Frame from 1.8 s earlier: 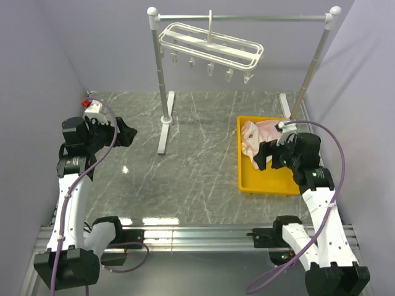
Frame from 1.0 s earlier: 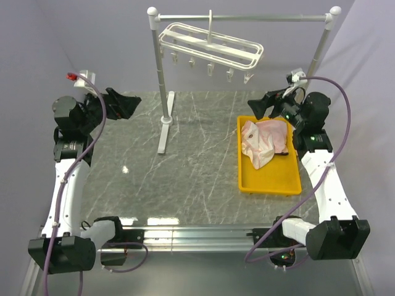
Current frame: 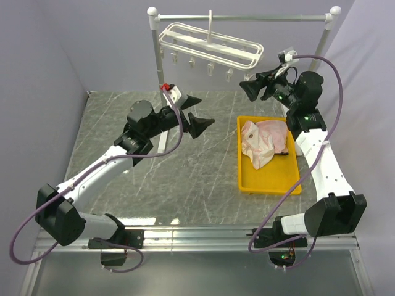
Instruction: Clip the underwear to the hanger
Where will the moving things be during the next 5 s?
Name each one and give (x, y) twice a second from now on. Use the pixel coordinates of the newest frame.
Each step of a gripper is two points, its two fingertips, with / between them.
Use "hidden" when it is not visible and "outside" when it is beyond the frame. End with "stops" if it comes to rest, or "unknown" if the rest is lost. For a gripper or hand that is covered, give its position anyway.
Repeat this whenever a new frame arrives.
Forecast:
robot's left gripper: (200, 100)/(213, 118) (200, 86)/(215, 104) (204, 80)/(219, 98) (205, 77)/(220, 95) (214, 68)/(227, 81) (227, 71)/(240, 80) (233, 78)/(242, 81) (238, 78)/(243, 79) (242, 73)/(242, 73) (239, 76)/(239, 76) (240, 76)/(240, 76)
robot's right gripper: (241, 82)/(255, 75) (241, 86)/(253, 80) (239, 82)/(251, 76) (242, 79)/(246, 76) (242, 82)/(244, 81) (239, 84)/(241, 83) (237, 89)/(238, 88) (236, 90)/(238, 89) (237, 91)/(243, 86) (239, 86)/(243, 82) (241, 84)/(243, 82)

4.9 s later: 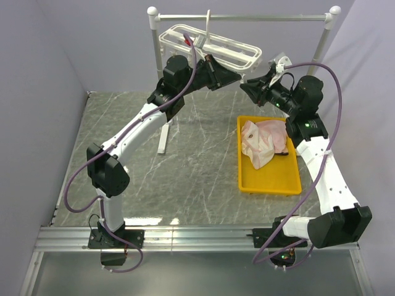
robot's left gripper: (240, 76)/(240, 76) (229, 77)/(235, 74) (228, 73)/(235, 74) (234, 74)/(242, 76) (238, 76)/(243, 76) (239, 75)/(240, 75) (236, 74)/(237, 74) stops
robot's right gripper: (241, 84)/(243, 82) (239, 84)/(241, 82) (239, 83)/(241, 81) (237, 84)/(239, 82) (237, 84)/(239, 82) (235, 88)/(243, 81) (257, 101)/(268, 92) (264, 129)/(269, 125) (258, 124)/(261, 121) (250, 127)/(254, 119) (247, 127)/(248, 125)

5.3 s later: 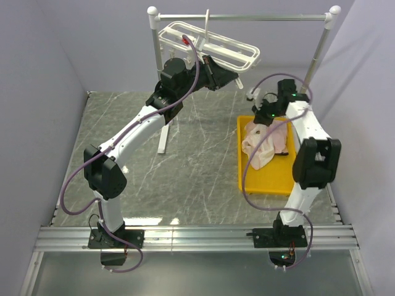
white and pale pink underwear: (258, 144) (260, 143) (264, 163) (267, 165) (267, 167) (266, 168) (267, 166) (274, 156) (280, 147) (268, 164) (262, 157)
robot's right gripper: (254, 122)/(254, 122) (266, 118)/(266, 118) (274, 150)/(274, 150) (288, 151)/(295, 148) (271, 147)/(280, 138) (267, 155)/(275, 143) (272, 156)/(278, 148) (285, 122)/(285, 122) (294, 124)/(294, 124) (280, 133)/(280, 133) (272, 116)/(284, 113)

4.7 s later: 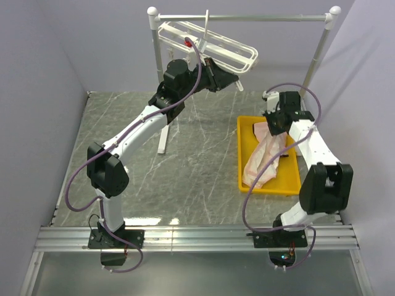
white plastic clip hanger: (208, 47) (208, 47) (208, 47) (208, 47) (206, 46) (206, 45) (206, 45) (206, 46) (208, 48) (213, 50) (216, 51)
white and pale pink underwear: (264, 160) (261, 155) (260, 153) (260, 153) (260, 153) (260, 153) (261, 154) (262, 152) (260, 140) (257, 131) (251, 122)
robot's left gripper: (236, 76)/(237, 76) (236, 76)/(237, 76) (236, 77)/(237, 77) (236, 77)/(237, 77) (236, 78)/(237, 78) (236, 79)/(237, 79) (236, 79)/(237, 79) (236, 78)/(237, 78) (237, 82)/(237, 82) (238, 84)/(239, 84) (239, 85)/(239, 86)
robot's right gripper: (272, 131)/(272, 131) (274, 123)/(285, 118) (260, 151)/(264, 148) (265, 115)/(272, 106) (259, 126)/(265, 118) (258, 132)/(262, 127) (261, 130)/(261, 130) (264, 136)/(264, 136) (267, 119)/(267, 119) (264, 107)/(264, 107) (257, 97)/(257, 97)

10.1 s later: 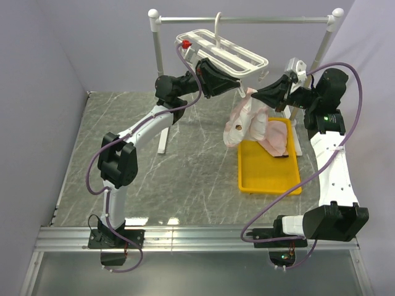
white and pale pink underwear: (246, 120) (246, 124) (244, 124) (244, 119) (244, 115) (245, 112) (246, 112) (246, 113) (246, 111) (243, 108) (247, 111)
robot's left gripper: (240, 81)/(240, 82) (240, 76)/(240, 77) (240, 77)/(240, 78) (241, 77)/(241, 78) (241, 77)/(241, 78) (240, 77)/(240, 78) (240, 77)/(240, 78) (240, 76)/(240, 78) (240, 73)/(240, 77) (240, 70)/(239, 78) (228, 77)/(229, 85)
robot's right gripper: (252, 93)/(252, 93) (249, 98)/(249, 98) (247, 96)/(247, 96) (246, 93)/(246, 93) (246, 89)/(246, 89) (248, 82)/(248, 82) (249, 80)/(249, 80) (249, 80)/(249, 80) (249, 78)/(249, 78) stops

